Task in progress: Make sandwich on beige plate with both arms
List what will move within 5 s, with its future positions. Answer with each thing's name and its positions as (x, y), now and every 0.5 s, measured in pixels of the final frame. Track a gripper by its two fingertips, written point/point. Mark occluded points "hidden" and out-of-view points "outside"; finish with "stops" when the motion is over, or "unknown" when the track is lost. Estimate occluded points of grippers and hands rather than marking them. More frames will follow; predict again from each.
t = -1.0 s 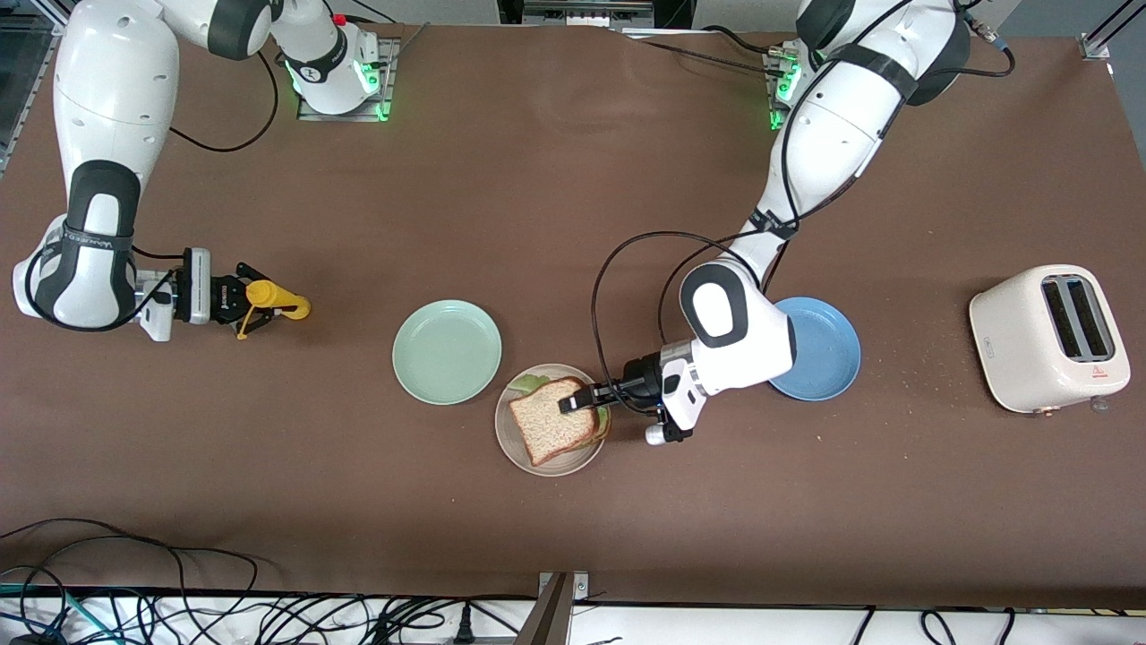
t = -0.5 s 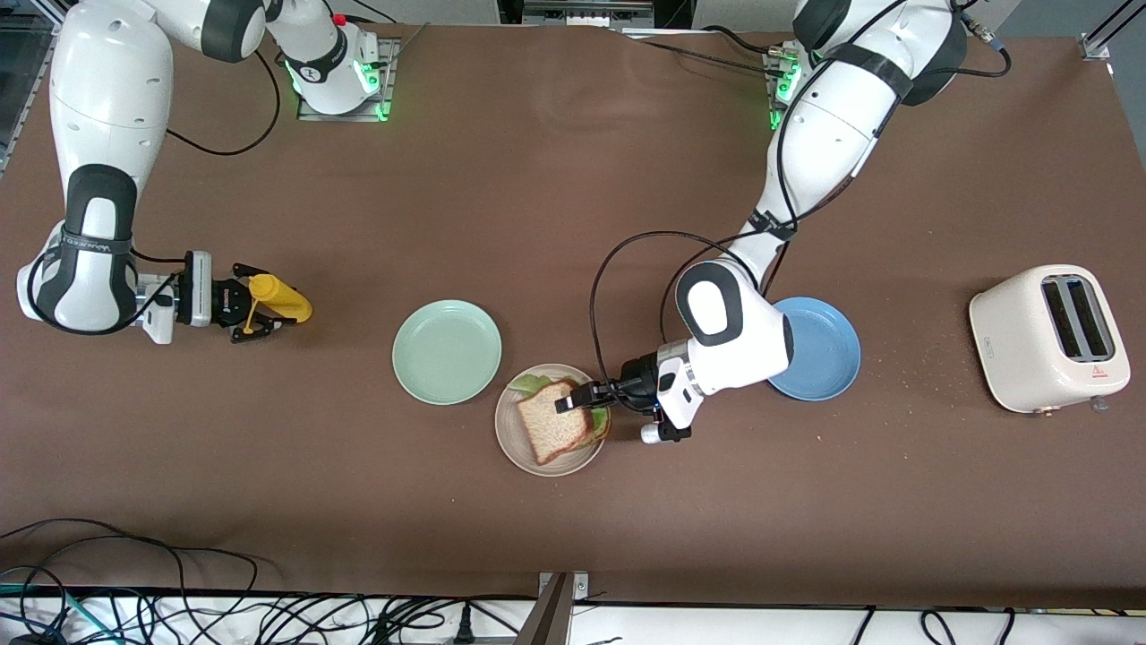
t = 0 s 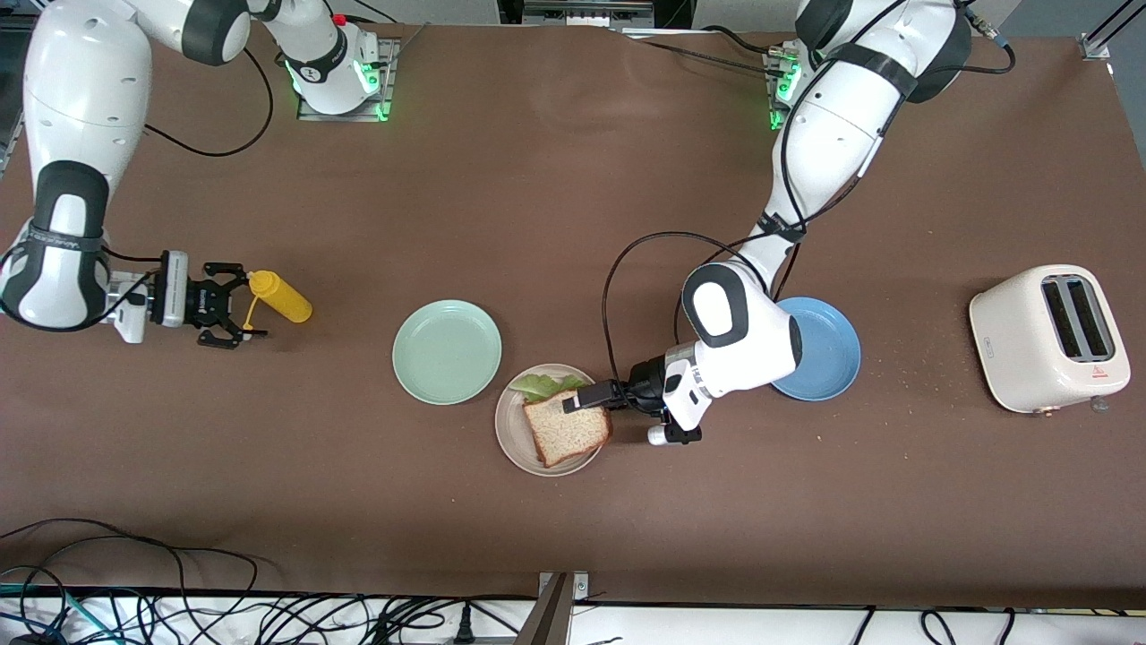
robot's left gripper: (564, 407)/(592, 408) (575, 405)/(605, 407) (590, 399)/(620, 401) (647, 395)/(681, 395) (765, 366)/(808, 365) (839, 331)/(890, 329) (874, 298)/(929, 295) (854, 284)/(905, 277) (873, 264)/(927, 255) (925, 239)/(986, 227) (969, 210)/(1039, 196)
robot's right gripper: (266, 331)/(268, 286) (204, 325)/(205, 279) (113, 329)/(121, 277) (66, 306)/(80, 252) (77, 284)/(103, 243) (83, 251)/(139, 226) (109, 253)/(177, 244) (115, 239)/(183, 239) (95, 245)/(160, 244) (90, 247)/(157, 245) (99, 252)/(165, 250)

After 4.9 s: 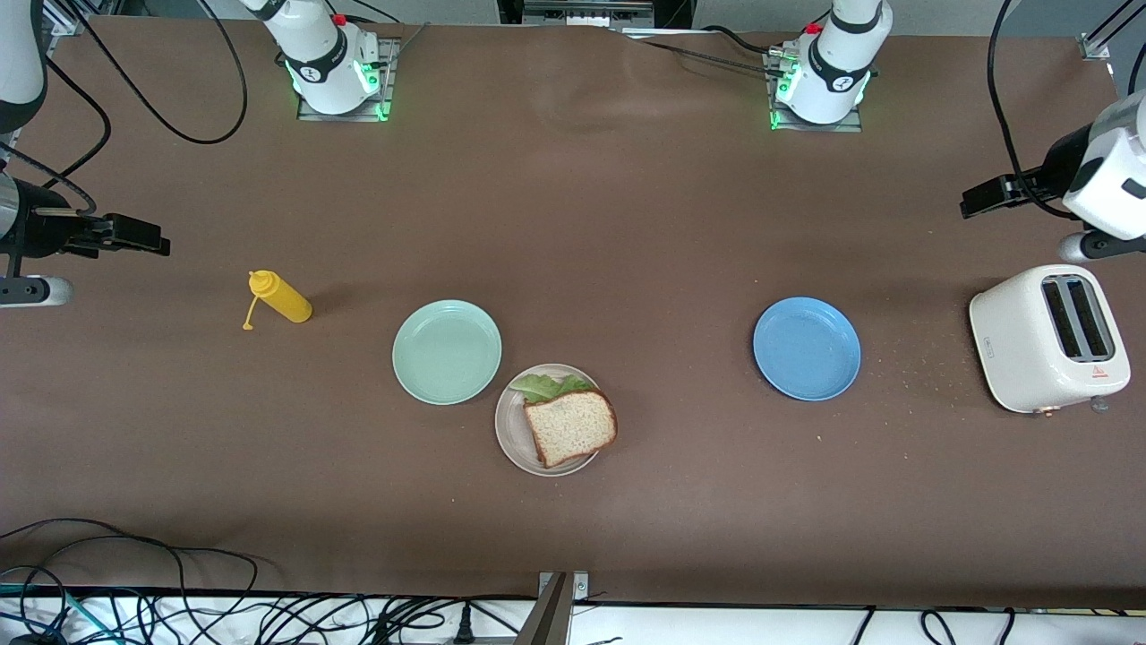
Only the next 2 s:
robot's left gripper: (964, 209)/(1034, 196) (964, 217)/(1035, 210) (967, 234)/(1038, 234) stops

